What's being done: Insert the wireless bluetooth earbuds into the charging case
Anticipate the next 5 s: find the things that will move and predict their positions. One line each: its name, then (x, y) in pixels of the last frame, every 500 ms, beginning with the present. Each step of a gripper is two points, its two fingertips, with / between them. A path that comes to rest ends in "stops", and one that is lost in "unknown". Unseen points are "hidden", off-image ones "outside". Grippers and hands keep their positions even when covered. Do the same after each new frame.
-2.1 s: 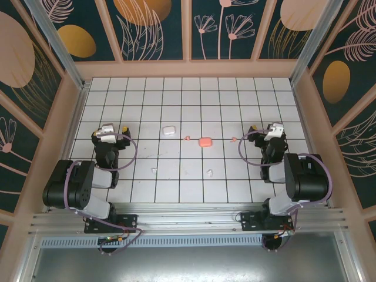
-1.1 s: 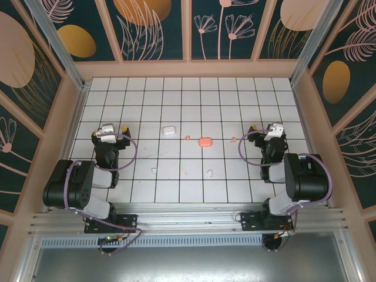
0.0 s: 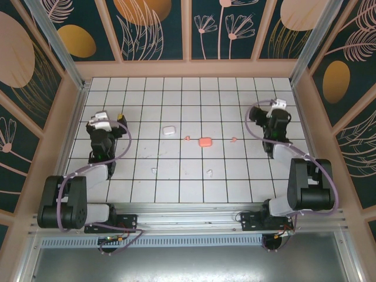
pink charging case: (205, 142) (205, 142) (205, 142) (205, 142) (206, 142) (203, 123) (198, 113) (194, 108) (190, 101) (187, 97) (186, 97)
robot's left gripper: (97, 120)/(118, 116) (117, 124)/(133, 120) (139, 136)/(154, 132) (146, 141)/(160, 137) (150, 135)/(163, 133) (174, 123)/(187, 131) (189, 111)/(198, 118) (197, 109)/(201, 112) (197, 109)/(199, 110) (182, 97)/(183, 97) (184, 98)/(184, 99)
robot's right gripper: (256, 108)/(274, 112) (202, 130)/(221, 131) (196, 138)/(215, 137) (198, 142)/(214, 142) (201, 141)/(212, 141) (196, 113)/(206, 117) (194, 107)/(203, 112) (195, 107)/(204, 111) (196, 104)/(209, 110) (206, 95)/(214, 99) (195, 97)/(199, 98)

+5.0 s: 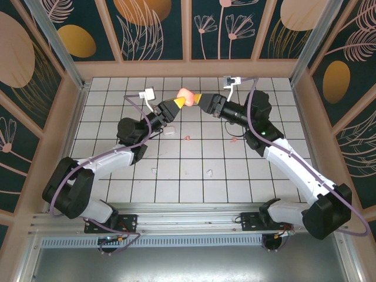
pink charging case: (186, 97) (186, 95) (184, 96) (184, 104) (183, 114) (183, 116) (183, 116) (183, 117) (182, 120) stops
robot's left gripper: (184, 98)/(184, 99) (184, 97)/(184, 97) (181, 100)/(182, 102) (165, 98)/(176, 113) (175, 109)/(180, 120) (180, 114)/(182, 122) (181, 115)/(182, 121) (181, 119)/(181, 122) (181, 122)/(181, 125) (179, 125)/(180, 128) (178, 123)/(179, 126)
robot's right gripper: (195, 97)/(199, 98) (189, 100)/(191, 100) (188, 101)/(190, 101) (190, 109)/(191, 107) (189, 119)/(189, 117) (189, 120)/(189, 117) (189, 120)/(189, 117) (188, 120)/(190, 111) (186, 120)/(190, 110) (184, 118)/(189, 108) (187, 119)/(192, 109)

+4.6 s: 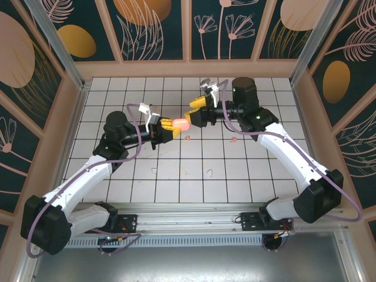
pink earbud: (234, 140) (234, 140) (234, 140) (234, 140) (234, 140) (234, 140) (234, 140) (234, 140) hidden hidden (223, 151)
robot's right gripper: (185, 115)/(190, 106) (187, 120)/(191, 110) (184, 120)/(187, 111) (186, 109)/(191, 103) (209, 99)/(218, 97) (231, 125)/(238, 129) (232, 136)/(238, 140) (232, 139)/(237, 142) (231, 141)/(232, 141) (223, 150)/(226, 150) (222, 147)/(228, 148)

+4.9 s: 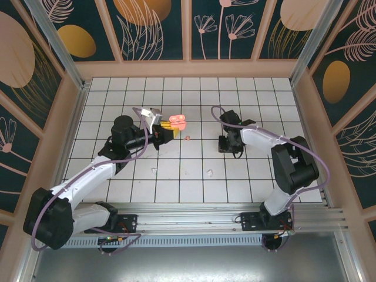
robot's right gripper: (223, 150)/(229, 150) (222, 146)/(229, 147) (222, 148)/(228, 148) (222, 147)/(228, 148) (224, 147)/(226, 147) (225, 140)/(227, 140) (223, 145)/(225, 145) (221, 147)/(226, 147) (222, 148)/(225, 148) (225, 146)/(227, 146) (219, 124)/(221, 123)

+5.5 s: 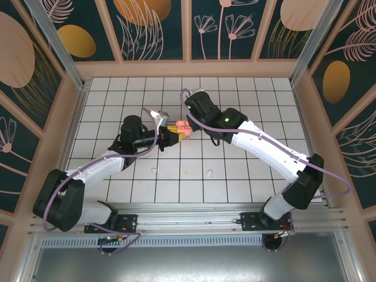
pink charging case: (184, 127) (184, 127) (184, 126) (185, 127) (185, 127) (184, 126) (183, 125) (182, 123) (177, 122) (171, 127) (164, 132)
pink earbud: hidden hidden hidden hidden hidden hidden hidden (186, 123) (181, 121) (175, 126) (168, 131)
robot's left gripper: (182, 131)/(183, 133) (182, 132)/(184, 133) (183, 130)/(184, 132) (183, 130)/(184, 132) (183, 131)/(184, 133) (183, 130)/(184, 132) (182, 129)/(183, 131) (181, 128)/(182, 130) (175, 123)/(177, 126) (165, 131)/(167, 133) (162, 136)/(164, 139)
robot's right gripper: (197, 114)/(199, 113) (191, 118)/(193, 117) (191, 121)/(192, 121) (189, 124)/(191, 122) (186, 126)/(191, 123) (185, 125)/(191, 122) (186, 123)/(192, 120) (195, 113)/(200, 112) (193, 116)/(197, 115) (199, 120)/(203, 121) (186, 124)/(190, 125)

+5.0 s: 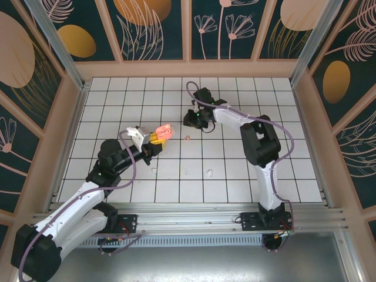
pink charging case: (164, 132) (165, 133) (165, 135) (166, 135) (165, 135) (165, 135) (165, 135) (164, 135) (167, 134) (173, 129) (177, 129)
pink earbud: (168, 131) (169, 132) (169, 134) (169, 134) (169, 134) (169, 134) (168, 134) (168, 134) (170, 133) (176, 128) hidden
robot's left gripper: (162, 136)/(164, 139) (163, 138)/(165, 140) (163, 140)/(165, 142) (164, 140)/(166, 141) (163, 139)/(165, 141) (163, 139)/(165, 141) (163, 139)/(165, 141) (163, 139)/(165, 141) (165, 138)/(167, 140) (171, 133)/(173, 135) (176, 133)/(177, 135)
robot's right gripper: (186, 124)/(190, 125) (188, 127)/(192, 128) (187, 131)/(192, 131) (188, 134)/(191, 134) (187, 136)/(191, 136) (187, 138)/(191, 138) (187, 138)/(191, 138) (190, 136)/(192, 135) (196, 120)/(197, 119) (194, 116)/(196, 115) (186, 120)/(188, 119)

